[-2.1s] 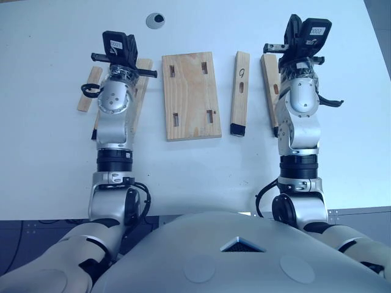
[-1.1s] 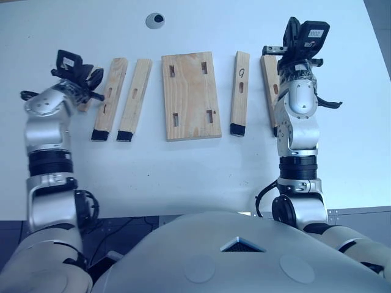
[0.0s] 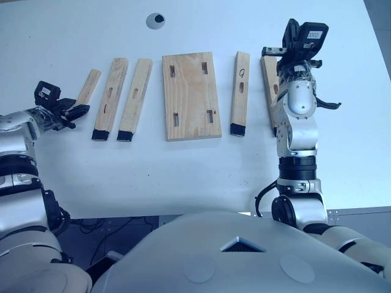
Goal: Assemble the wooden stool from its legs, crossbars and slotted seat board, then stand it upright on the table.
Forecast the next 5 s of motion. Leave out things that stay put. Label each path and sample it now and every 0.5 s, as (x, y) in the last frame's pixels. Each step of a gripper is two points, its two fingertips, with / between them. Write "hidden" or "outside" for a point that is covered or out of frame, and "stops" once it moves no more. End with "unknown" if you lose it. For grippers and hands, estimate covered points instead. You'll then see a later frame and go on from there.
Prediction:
long wooden crossbar: (86, 90) hidden hidden (195, 5) (208, 16) (219, 26) (249, 30) (297, 41) (305, 58) (305, 67) (298, 68)
left gripper: (77, 101)/(90, 107) (108, 61)/(122, 64) (158, 0)/(174, 0) (176, 11)/(190, 18) (190, 32)/(201, 44) (194, 43)/(204, 56) (188, 44)/(203, 63) (153, 36)/(175, 49) (148, 34)/(171, 46) stops
right gripper: (291, 19)/(296, 20) (267, 12)/(280, 12) (231, 0)/(255, 0) (225, 0)/(250, 0) (223, 0)/(243, 0) (227, 1)/(238, 0) (259, 3)/(268, 2) (309, 16)/(319, 15) (316, 35)/(326, 34) (314, 45)/(323, 44) (303, 48)/(313, 48)

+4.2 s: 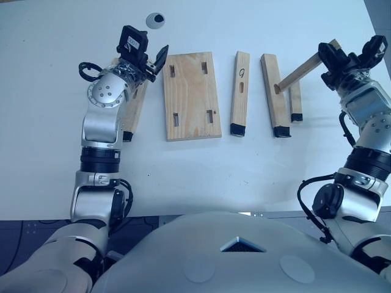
long wooden crossbar: (309, 66) (302, 67) (295, 68) (295, 68) (294, 68) (290, 69) hidden hidden hidden hidden (188, 45)
black-tipped wooden leg: (275, 95) (275, 94) (276, 93) (280, 93) (279, 93) (276, 93) (271, 61) (270, 13) (255, 17) (224, 30) (156, 46)
left gripper: (145, 33)/(169, 45) (146, 33)/(169, 45) (147, 33)/(170, 46) (145, 34)/(168, 46) (146, 37)/(169, 47) (145, 38)/(168, 47) (150, 23)/(177, 30) (159, 3)/(191, 3) (153, 0)/(185, 0) (145, 1)/(173, 4) (140, 7)/(155, 20)
right gripper: (320, 44)/(329, 43) (309, 47)/(318, 46) (298, 50)/(308, 49) (280, 85)/(296, 82) (270, 94)/(288, 87) (269, 106)/(288, 98) (266, 73)/(282, 63) (262, 20)/(276, 7) (255, 35)/(266, 16) (248, 61)/(259, 38) (243, 89)/(259, 70)

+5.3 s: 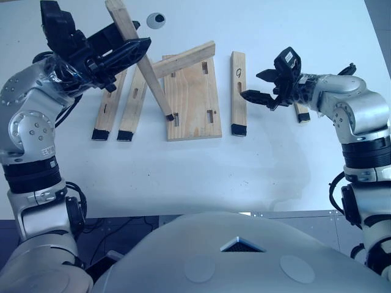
slotted wooden seat board: (192, 96) (192, 96) (192, 96) (193, 96) (197, 96) (199, 91) stops
long wooden crossbar: (183, 60) (186, 65) (180, 77) (186, 86) (196, 94) (203, 93) (206, 92) stops
black-tipped wooden leg: (141, 58) (144, 66) (133, 82) (138, 84) (150, 90) (155, 89) (159, 88) stops
left gripper: (139, 23)/(151, 40) (141, 31)/(151, 45) (130, 58)/(136, 78) (139, 64)/(144, 87) (155, 75)/(158, 99) (156, 85)/(165, 109) (118, 63)/(135, 79) (102, 80)/(122, 88) (101, 75)/(121, 82) (107, 56)/(128, 62) (100, 56)/(121, 61)
right gripper: (240, 93)/(256, 75) (241, 96)/(257, 77) (241, 98)/(256, 79) (240, 103)/(255, 84) (234, 108)/(250, 91) (240, 89)/(258, 77) (263, 65)/(286, 59) (286, 49)/(314, 47) (296, 40)/(324, 41) (331, 19)/(360, 26) (301, 32)/(329, 35)

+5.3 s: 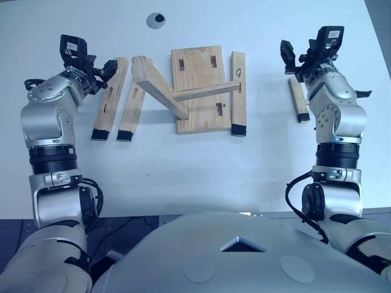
long wooden crossbar: (206, 92) (206, 92) (206, 92) (206, 92) (206, 92) (206, 92) (206, 92) (206, 92) (205, 92) (203, 92) (198, 93)
wooden leg marked 1: (110, 99) (110, 99) (111, 99) (112, 62) (139, 4) (188, 4) (203, 6) (211, 5) (231, 22) (251, 39) (260, 61)
black-tipped wooden leg: (159, 88) (159, 88) (159, 88) (159, 88) (159, 88) (159, 88) (159, 88) (159, 88) (158, 88) (156, 89) (151, 90)
left gripper: (96, 56)/(117, 61) (99, 65)/(119, 71) (99, 87)/(118, 93) (104, 64)/(123, 69) (132, 0)/(150, 1) (186, 0)/(201, 0) (198, 0)/(213, 0) (180, 0)/(199, 0) (157, 0)/(181, 0) (134, 0)/(163, 0) (128, 0)/(158, 0)
right gripper: (283, 40)/(310, 40) (279, 44)/(306, 43) (275, 49)/(302, 48) (276, 30)/(303, 29) (275, 0)/(302, 0) outside outside outside outside (263, 26)/(263, 20) (262, 54)/(263, 37)

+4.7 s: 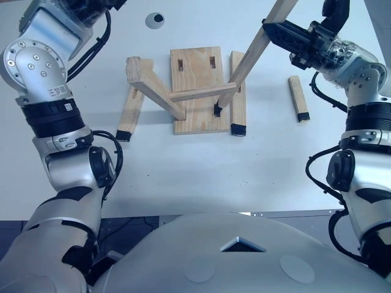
slotted wooden seat board: (199, 90) (189, 91) (165, 90) (166, 90) (167, 91) (170, 91) stops
long wooden crossbar: (202, 92) (190, 93) (162, 91) (163, 92) (165, 93) (168, 93) (169, 93) stops
wooden leg marked 1: (259, 46) (254, 68) (231, 75) (232, 70) (230, 67) (226, 63) (218, 59) (226, 57) (227, 61) (224, 65) (221, 67)
black-tipped wooden leg: (155, 89) (142, 91) (114, 96) (114, 97) (116, 97) (119, 96) (120, 96) stops
left gripper: (125, 0)/(156, 0) (128, 0)/(158, 0) (122, 2)/(150, 1) (112, 16)/(133, 14) (133, 50)/(142, 51) (145, 65)/(150, 67) stops
right gripper: (263, 26)/(263, 20) (257, 68)/(259, 46) (236, 80)/(242, 53) (239, 75)/(241, 46) (236, 73)/(238, 41) (229, 70)/(230, 34) (219, 66)/(221, 31) (228, 63)/(229, 29) (230, 68)/(231, 33) (226, 72)/(227, 37) (221, 76)/(221, 42)

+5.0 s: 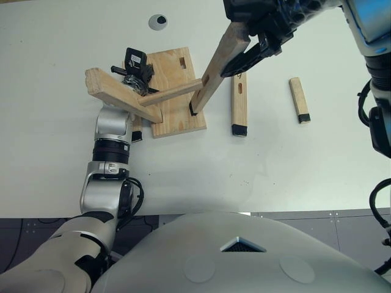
slotted wooden seat board: (172, 92) (172, 93) (164, 93) (158, 92) (152, 91) (150, 89) (154, 84) (153, 84) (155, 84) (164, 84) (178, 84)
long wooden crossbar: (171, 92) (172, 92) (162, 95) (155, 91) (147, 90) (144, 89) (134, 86) (134, 87) (138, 87) (145, 85) (155, 81)
wooden leg marked 1: (221, 67) (216, 72) (208, 76) (198, 74) (188, 73) (180, 77) (174, 70) (173, 72) (177, 72) (183, 74) (190, 79)
black-tipped wooden leg: (131, 101) (131, 101) (129, 103) (126, 104) (122, 106) (121, 106) hidden (118, 102) stops
black-tipped wooden leg: (123, 96) (125, 95) (112, 99) (105, 95) (96, 94) (93, 91) (86, 83) (88, 84) (91, 83) (101, 76) (115, 65)
left gripper: (148, 65)/(153, 67) (149, 65)/(153, 67) outside (150, 18)/(156, 18) (145, 20)/(150, 20) (140, 24)/(145, 23) (122, 0)/(131, 0) outside (61, 66)/(63, 71) (76, 74)/(78, 79) (100, 88)/(102, 92)
right gripper: (221, 76)/(221, 42) (216, 81)/(216, 48) (206, 85)/(208, 52) (195, 83)/(197, 51) (186, 80)/(187, 49) (178, 90)/(177, 58) (165, 89)/(160, 49) (185, 10)/(199, 0) (236, 7)/(244, 3) (250, 19)/(255, 17) (238, 41)/(241, 38)

